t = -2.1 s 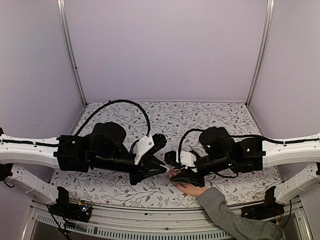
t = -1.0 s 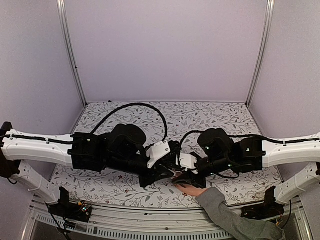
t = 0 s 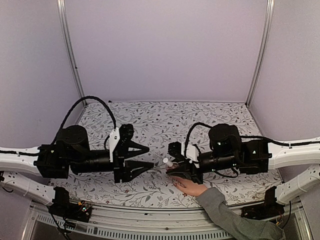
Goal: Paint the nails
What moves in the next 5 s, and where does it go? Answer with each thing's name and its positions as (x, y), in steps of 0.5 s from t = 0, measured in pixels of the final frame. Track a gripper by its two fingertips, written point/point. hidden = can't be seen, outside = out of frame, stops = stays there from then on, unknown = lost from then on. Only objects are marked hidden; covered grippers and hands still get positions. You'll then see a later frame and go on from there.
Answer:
pink nail polish bottle: (172, 167) (175, 155) (177, 152) (177, 155) (177, 162) (177, 169) (176, 167) (174, 150) (176, 136) (177, 135) (177, 134)
white nail polish brush cap: (167, 162) (172, 149) (174, 145) (176, 147) (176, 154) (175, 162) (174, 160) (173, 143) (173, 129) stops
robot's left gripper: (149, 150)/(154, 165) (166, 142)/(173, 153) (171, 139)/(178, 148) (180, 144)/(181, 147) (179, 148)/(180, 152) (179, 159)/(179, 163) (178, 156)/(178, 164) (164, 147)/(166, 158) (169, 135)/(175, 142) (169, 126)/(176, 131) (171, 125)/(178, 129)
robot's right gripper: (167, 172)/(168, 167) (168, 158)/(169, 153) (170, 157)/(171, 152) (171, 159)/(172, 155) (171, 164)/(171, 159) (172, 176)/(170, 171) (171, 174)/(170, 169) (168, 152)/(169, 147) (169, 142)/(171, 137) (170, 139)/(173, 135) (171, 138)/(173, 134)

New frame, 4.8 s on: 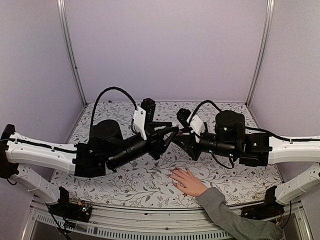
pink nail polish bottle: (178, 134) (177, 135) (175, 139) (176, 145) (179, 162) (182, 168) (179, 145) (175, 132) (174, 129) (174, 128) (175, 133)
white nail polish brush cap: (176, 127) (174, 128) (173, 131) (173, 138) (178, 153) (181, 160) (180, 136) (174, 124) (173, 121) (173, 120) (174, 126)
robot's left gripper: (172, 124)/(178, 129) (172, 126)/(176, 129) (173, 131)/(175, 133) (174, 136)/(175, 139) (181, 152)/(180, 157) (184, 159)/(182, 164) (164, 141)/(163, 153) (157, 117)/(162, 125) (171, 112)/(177, 117) (174, 116)/(176, 118) (175, 120)/(176, 123)
robot's right gripper: (171, 138)/(174, 134) (171, 139)/(173, 135) (169, 144)/(171, 140) (169, 151)/(169, 146) (174, 170)/(172, 164) (177, 178)/(174, 172) (172, 150)/(171, 144) (169, 133)/(171, 128) (169, 133)/(171, 128) (169, 132)/(172, 128) (168, 139)/(170, 134)

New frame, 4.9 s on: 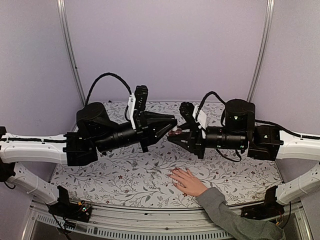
pink nail polish bottle: (174, 132) (176, 143) (181, 161) (181, 163) (177, 147) (174, 129) (174, 123) (174, 123) (174, 126) (176, 137) (181, 154)
white nail polish brush cap: (174, 125) (176, 134) (181, 152) (180, 154) (176, 138) (172, 121) (171, 115) (172, 115) (172, 118) (174, 128) (179, 145)
robot's left gripper: (174, 119)/(176, 122) (178, 129)/(178, 133) (185, 150)/(183, 154) (182, 151)/(180, 155) (170, 137)/(167, 153) (157, 114)/(162, 124) (168, 109)/(175, 115) (173, 113)/(175, 115) (173, 117)/(175, 120) (178, 127)/(178, 130) (183, 146)/(182, 150)
robot's right gripper: (168, 137)/(170, 132) (170, 150)/(169, 144) (176, 171)/(174, 165) (176, 173)/(173, 167) (172, 158)/(170, 151) (168, 129)/(170, 124) (169, 126)/(172, 122) (169, 127)/(172, 122) (169, 131)/(171, 127) (170, 142)/(170, 137) (176, 164)/(173, 158)

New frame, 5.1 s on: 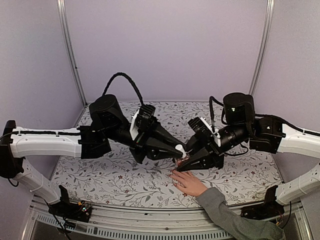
pink nail polish bottle: (182, 160) (180, 163) (181, 143) (179, 119) (177, 119) (178, 118) (179, 118) (179, 121) (178, 130) (180, 151) (181, 163)
white nail polish brush cap: (181, 150) (178, 153) (180, 134) (179, 110) (174, 110) (175, 110) (176, 110) (176, 113) (177, 122) (179, 142) (180, 152)
robot's left gripper: (184, 150)/(182, 154) (181, 153)/(178, 158) (176, 150)/(173, 162) (160, 122)/(163, 133) (166, 98)/(173, 103) (172, 104)/(179, 108) (177, 108)/(179, 110) (177, 113)/(179, 115) (181, 120)/(181, 123) (184, 141)/(183, 146) (184, 153)/(181, 157)
robot's right gripper: (177, 168)/(174, 163) (176, 171)/(172, 166) (175, 157)/(172, 151) (174, 115)/(176, 110) (172, 122)/(175, 118) (173, 120)/(176, 116) (172, 121)/(176, 117) (172, 125)/(174, 121) (172, 135)/(172, 130) (175, 160)/(173, 154) (177, 172)/(173, 166)

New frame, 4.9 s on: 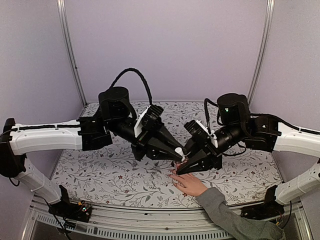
pink nail polish bottle: (181, 164) (180, 157) (178, 112) (177, 111) (177, 111) (176, 118) (179, 144) (180, 166) (180, 167) (185, 148) (180, 112)
white nail polish brush cap: (179, 153) (180, 147) (178, 104) (175, 104) (175, 104) (175, 109) (178, 135) (180, 156) (180, 156) (191, 137) (181, 104)
robot's left gripper: (184, 153)/(181, 158) (176, 143)/(170, 154) (161, 125)/(163, 135) (166, 99)/(173, 105) (176, 100)/(178, 101) (177, 107)/(179, 110) (183, 133)/(182, 138) (186, 156)/(182, 160) (184, 154)/(178, 161) (174, 144)/(167, 158) (154, 109)/(158, 120)
robot's right gripper: (177, 172)/(173, 167) (175, 166)/(171, 160) (170, 117)/(172, 112) (171, 115)/(174, 111) (171, 115)/(174, 112) (169, 123)/(171, 119) (173, 155)/(171, 149) (177, 177)/(173, 172) (176, 178)/(171, 172) (178, 154)/(173, 146) (173, 114)/(175, 109)

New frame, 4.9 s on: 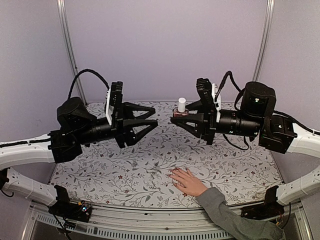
pink nail polish bottle: (181, 113) (179, 112) (179, 112) (179, 113) (179, 126) (182, 148) (183, 161) (194, 150) (182, 115) (177, 115) (176, 117)
white nail polish brush cap: (182, 104) (177, 104) (177, 105) (177, 106) (178, 118) (182, 139) (183, 151) (199, 139) (183, 107) (175, 108) (173, 109)
robot's left gripper: (155, 111)/(157, 123) (166, 100)/(176, 106) (176, 101)/(182, 104) (178, 105)/(180, 107) (180, 117)/(181, 120) (186, 138)/(184, 143) (188, 151)/(185, 155) (175, 130)/(171, 142) (155, 109)/(158, 119) (165, 105)/(174, 112) (172, 104)/(178, 108)
robot's right gripper: (172, 118)/(174, 112) (173, 115)/(176, 111) (174, 115)/(178, 111) (172, 118)/(175, 114) (171, 132)/(172, 127) (176, 157)/(174, 151) (179, 171)/(175, 165) (188, 158)/(184, 150) (173, 117)/(174, 112) (171, 119)/(174, 115) (170, 122)/(174, 118)

